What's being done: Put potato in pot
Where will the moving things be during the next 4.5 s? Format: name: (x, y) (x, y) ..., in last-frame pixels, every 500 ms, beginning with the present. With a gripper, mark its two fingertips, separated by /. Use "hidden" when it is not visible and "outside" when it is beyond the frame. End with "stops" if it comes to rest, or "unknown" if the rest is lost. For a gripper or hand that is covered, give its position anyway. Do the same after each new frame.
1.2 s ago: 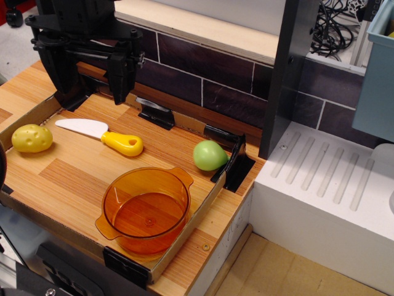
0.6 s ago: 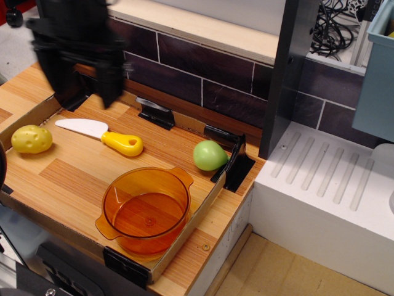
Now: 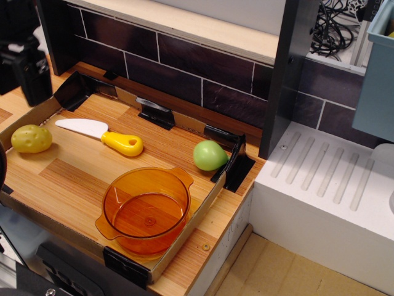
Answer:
yellow toy potato: (32, 139) (32, 139) (34, 140) (36, 143) (38, 133) (43, 114) (87, 134) (132, 171) (144, 205) (149, 218)
black robot gripper: (2, 94)/(38, 104) (2, 119)/(31, 134) (13, 129)/(43, 146) (22, 139)/(52, 158) (26, 131)/(57, 149) (31, 112)/(64, 129) (74, 134)/(110, 151) (116, 174)/(155, 192) (121, 190)/(163, 210) (110, 173)/(158, 194)

